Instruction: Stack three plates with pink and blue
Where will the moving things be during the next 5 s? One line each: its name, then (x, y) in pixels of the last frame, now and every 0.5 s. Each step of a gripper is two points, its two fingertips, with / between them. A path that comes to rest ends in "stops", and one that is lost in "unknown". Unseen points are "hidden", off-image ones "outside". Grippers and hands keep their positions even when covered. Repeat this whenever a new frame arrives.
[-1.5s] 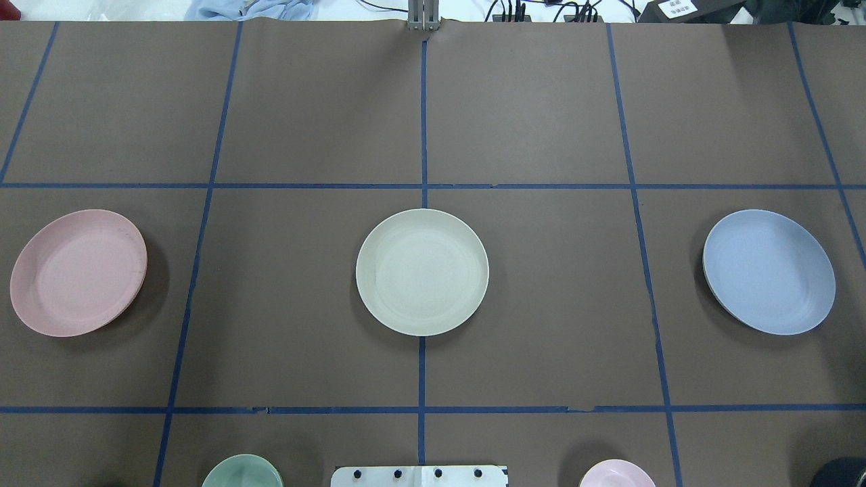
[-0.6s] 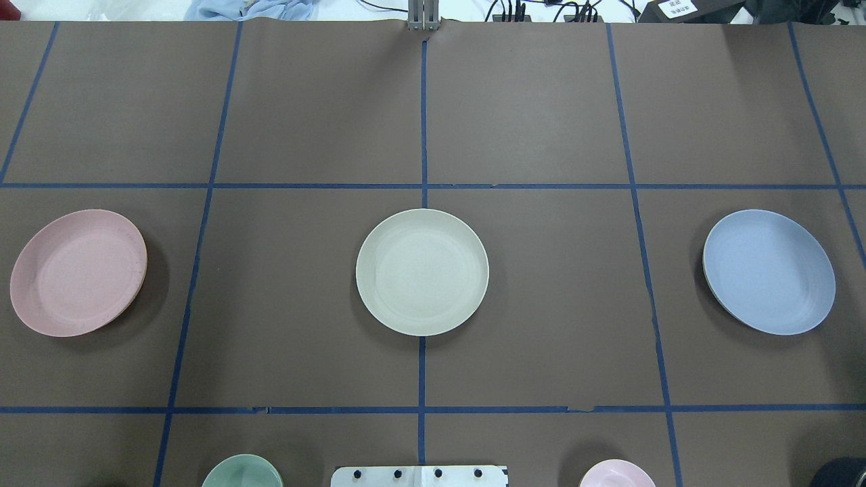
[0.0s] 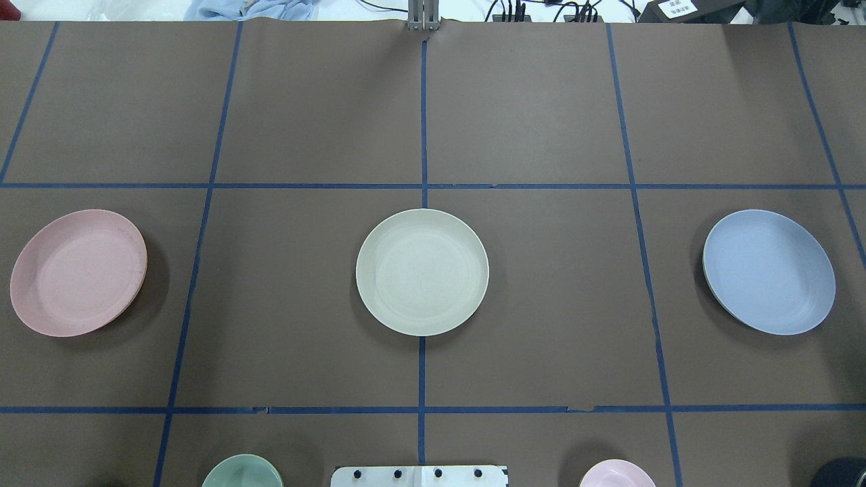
pink plate: (78, 272) (78, 272) (78, 272) (78, 272) (78, 272) (78, 272) (78, 272) (78, 272) (79, 284) (88, 288) (115, 275)
robot's left gripper: outside outside outside outside outside outside/(17, 258) outside/(29, 273) (4, 277)/(40, 280) (13, 282)/(35, 284) (26, 282)/(30, 282) (51, 262)/(53, 263)

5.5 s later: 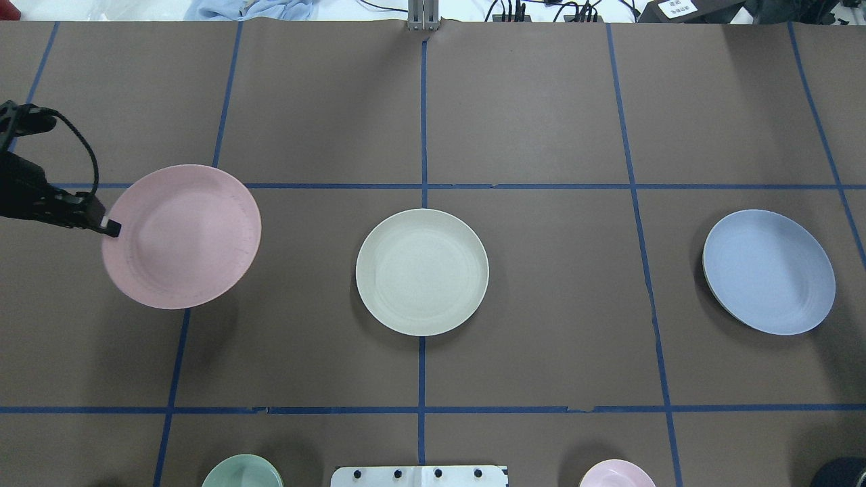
pink plate: (181, 237) (307, 243) (391, 248) (422, 255) (428, 264) (426, 268) stops
robot's left gripper: (114, 230)/(116, 230) (239, 244)/(241, 243) (325, 249)/(327, 248) (353, 255)/(356, 255) (359, 263)/(362, 262) (355, 265)/(361, 264) (336, 257)/(366, 251) (269, 230)/(299, 225) (228, 214)/(257, 211) stops
robot's right gripper: outside outside outside outside outside outside outside (826, 213)/outside (809, 249)/(854, 256) (805, 265)/(849, 270) (803, 273)/(847, 278)

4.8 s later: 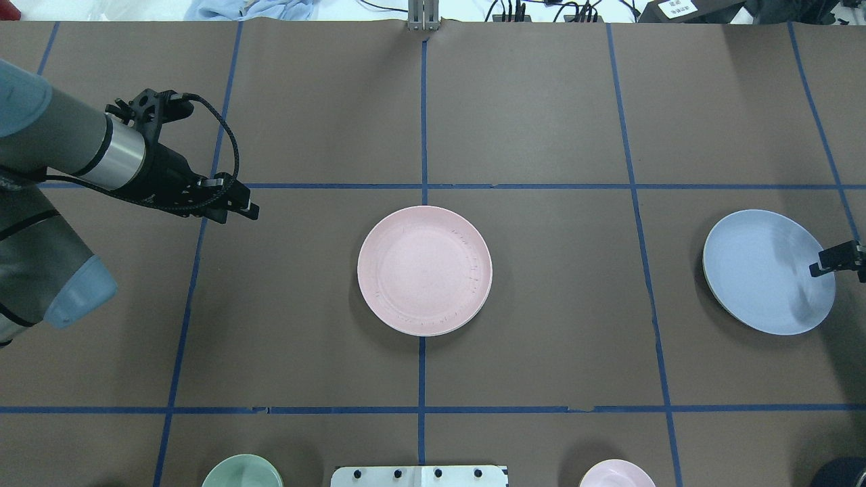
blue plate: (769, 272) (769, 272) (767, 271) (727, 251) (686, 230) (565, 211) (465, 241) (432, 271) (428, 271) stops
robot's left gripper: (225, 215)/(254, 212) (225, 216)/(254, 213) (223, 215)/(252, 212) (219, 217)/(248, 214) (215, 218)/(245, 215) (182, 220)/(211, 221) (156, 218)/(185, 221) stops
robot's right gripper: (804, 270)/(848, 275) (803, 275)/(845, 279) (806, 274)/(820, 275) (802, 266)/(804, 266) (755, 237)/(757, 237) (622, 226)/(625, 227) (514, 263)/(516, 264) (493, 285)/(495, 286) (490, 284)/(493, 285) (487, 279)/(490, 280) (486, 276)/(491, 278)

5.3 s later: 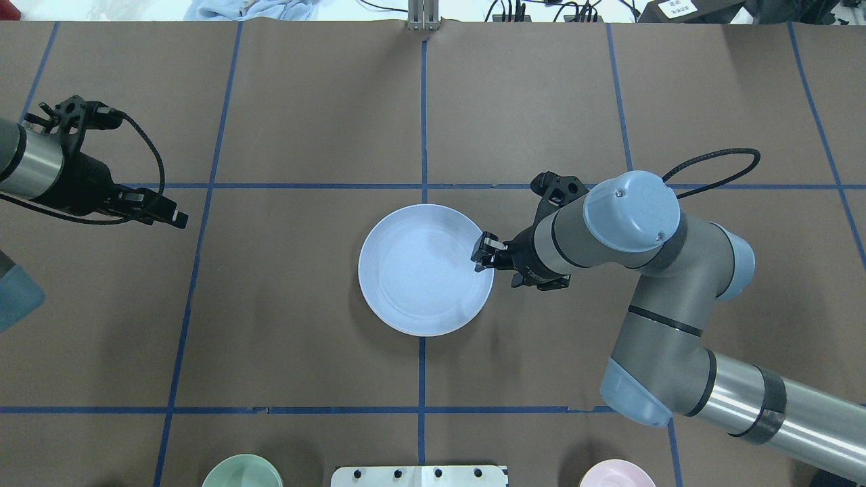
robot's left gripper: (152, 217)/(183, 221) (122, 212)/(152, 218) (3, 181)/(34, 196) outside outside outside outside outside outside outside outside
robot's right gripper: (478, 263)/(509, 276) (549, 225)/(595, 246) (716, 217)/(764, 226) outside outside outside outside stops

